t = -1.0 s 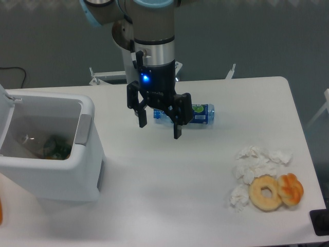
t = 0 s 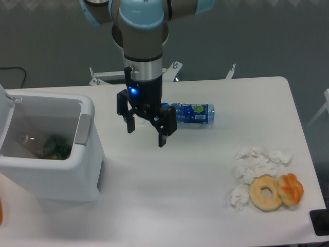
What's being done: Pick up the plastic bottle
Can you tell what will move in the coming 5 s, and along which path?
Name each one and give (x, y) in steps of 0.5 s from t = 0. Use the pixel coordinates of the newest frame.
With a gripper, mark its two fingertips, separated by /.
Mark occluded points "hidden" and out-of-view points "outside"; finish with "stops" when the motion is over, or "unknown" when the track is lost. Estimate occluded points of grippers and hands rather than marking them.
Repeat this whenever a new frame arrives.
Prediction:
gripper: (161, 145)/(132, 133) (151, 152)/(131, 133) (146, 145)/(134, 122) (147, 133)/(139, 109) (148, 128)/(143, 104) (154, 125)/(148, 101) (156, 122)/(152, 98) (158, 122)/(153, 98) (158, 125)/(154, 103) (158, 122)/(155, 106) (157, 117)/(156, 113)

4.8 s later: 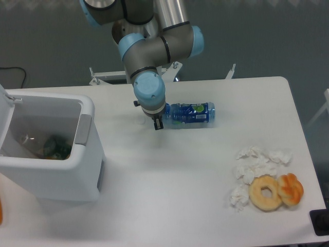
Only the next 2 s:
blue plastic bottle: (187, 114) (189, 114) (196, 120) (195, 122) (195, 124)
gripper: (158, 120)/(156, 110) (159, 117)/(158, 115) (162, 123)/(161, 120) (157, 134)/(155, 132) (156, 133)/(156, 132)

